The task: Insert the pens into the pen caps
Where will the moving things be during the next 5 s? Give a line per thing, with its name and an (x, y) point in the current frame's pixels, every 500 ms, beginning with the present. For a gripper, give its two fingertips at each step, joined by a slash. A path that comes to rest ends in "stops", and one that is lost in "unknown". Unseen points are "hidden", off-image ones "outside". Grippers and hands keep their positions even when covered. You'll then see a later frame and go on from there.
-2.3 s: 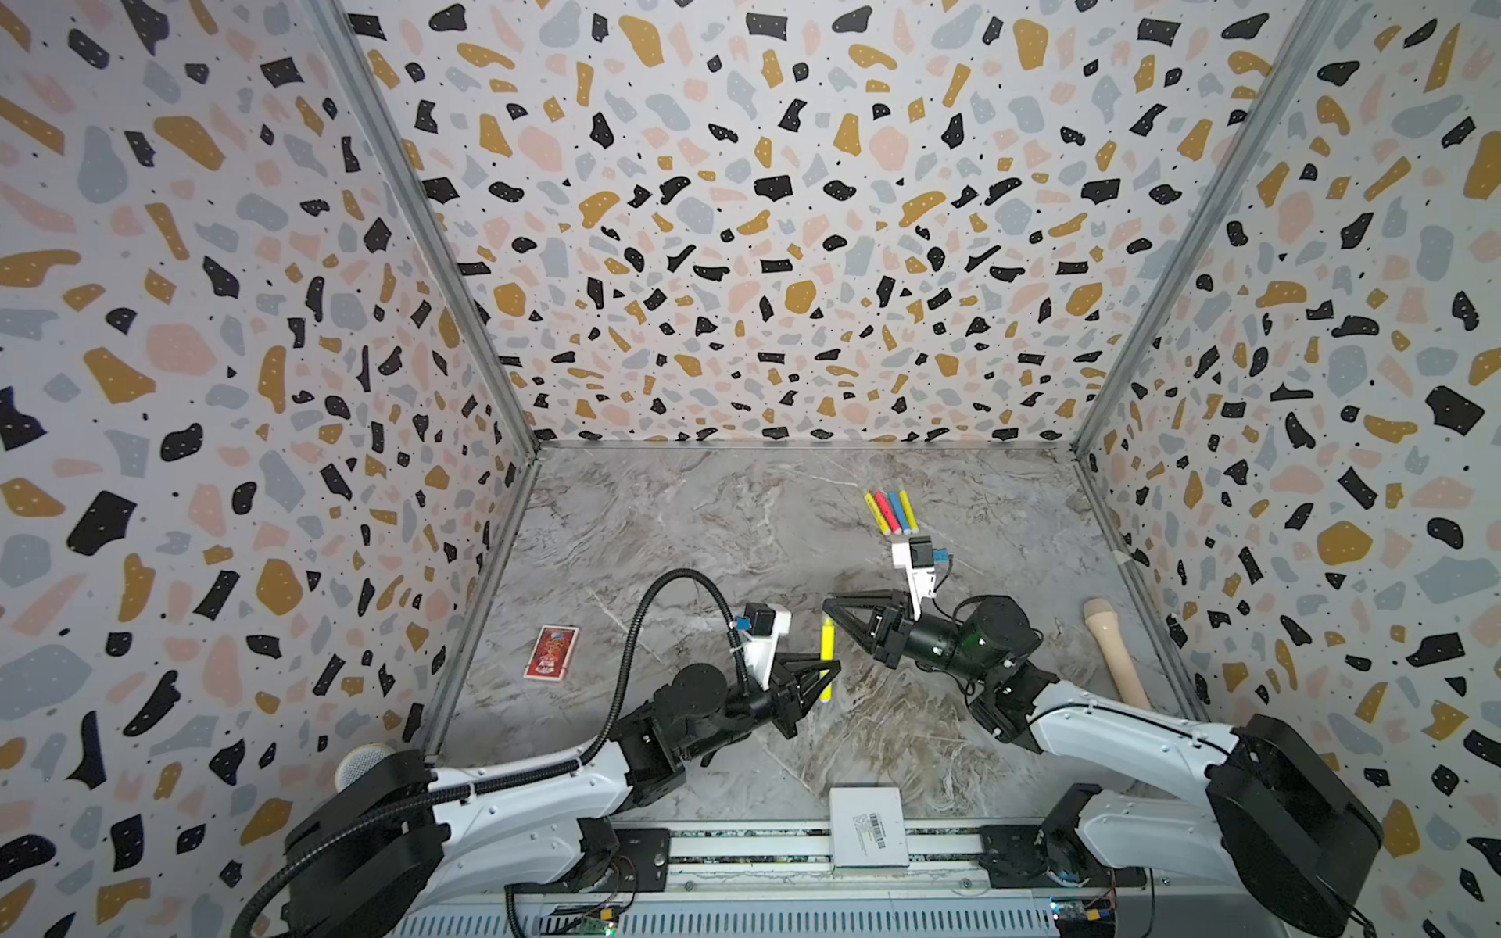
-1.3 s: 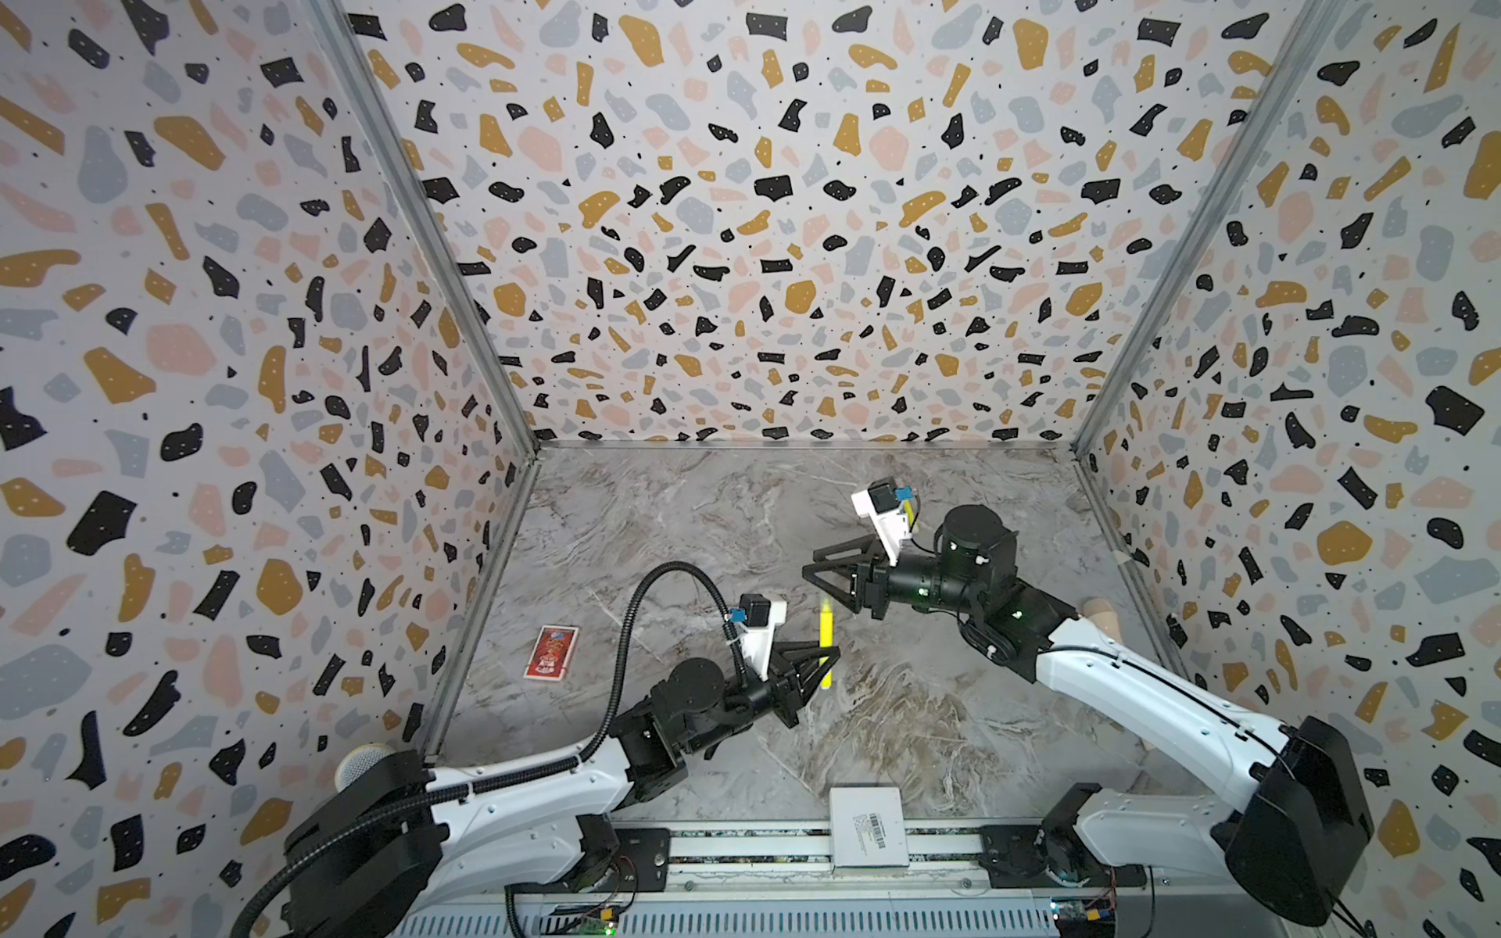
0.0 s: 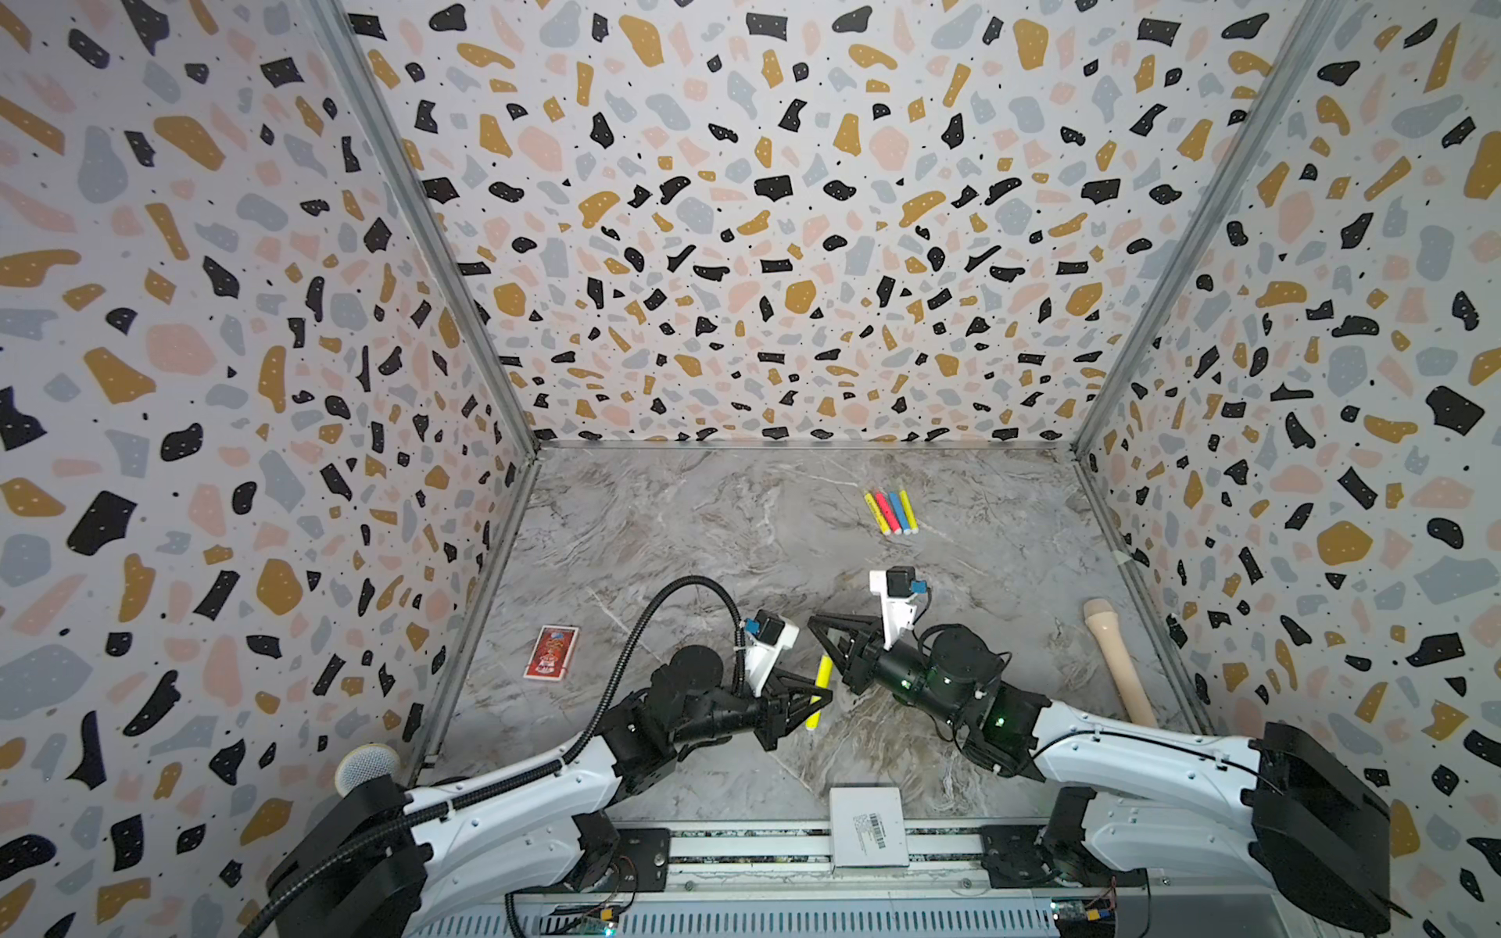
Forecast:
yellow highlighter with clear cap: (821, 682) (813, 569) (812, 506) (818, 499) hidden hidden (869, 510) stops
robot's left gripper: (823, 684)/(826, 687) (820, 586)/(824, 588) (815, 526)/(819, 525) (817, 510)/(821, 509) (819, 516)/(823, 516) (855, 516)/(859, 516) (867, 518)/(871, 518) (869, 520)/(881, 518) (870, 518)/(884, 515) (853, 497)/(876, 496) (768, 486)/(804, 490)
robot's right gripper: (809, 628)/(814, 625) (871, 608)/(894, 597) (903, 638)/(928, 630) (906, 644)/(931, 637) (914, 637)/(940, 632) (918, 638)/(945, 633) (920, 638)/(946, 633) (921, 639)/(948, 634) (920, 639)/(946, 635) (922, 624)/(957, 622) (954, 585)/(998, 590)

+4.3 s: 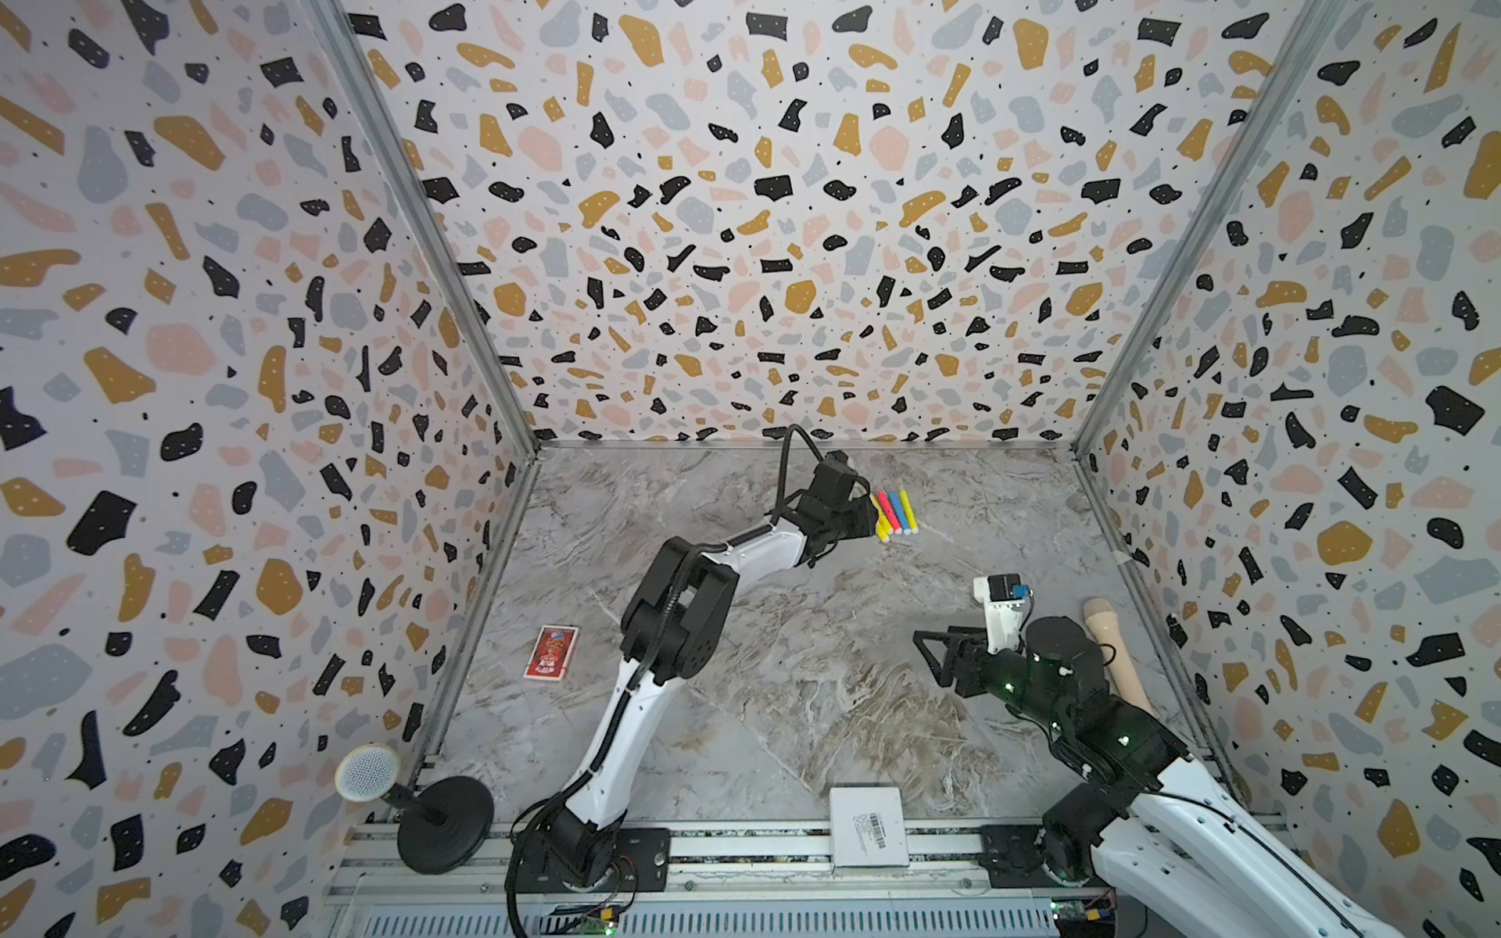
robot's left gripper: (860, 516)/(880, 514) (806, 484)/(836, 486) (675, 510)/(722, 509) (585, 593)/(649, 574) (563, 632)/(624, 607) (536, 661)/(597, 623) (522, 654)/(578, 610) (540, 627)/(601, 593) (580, 599)/(644, 585) (588, 594)/(652, 584) (567, 600)/(629, 582)
robot's right gripper: (917, 635)/(949, 631) (944, 596)/(986, 600) (971, 571)/(1034, 577) (981, 601)/(1045, 607) (993, 628)/(1056, 634) (1009, 612)/(1074, 626) (1021, 592)/(1085, 611) (1019, 578)/(1084, 595) (990, 590)/(1056, 596) (989, 588)/(1052, 589) (993, 571)/(1054, 576)

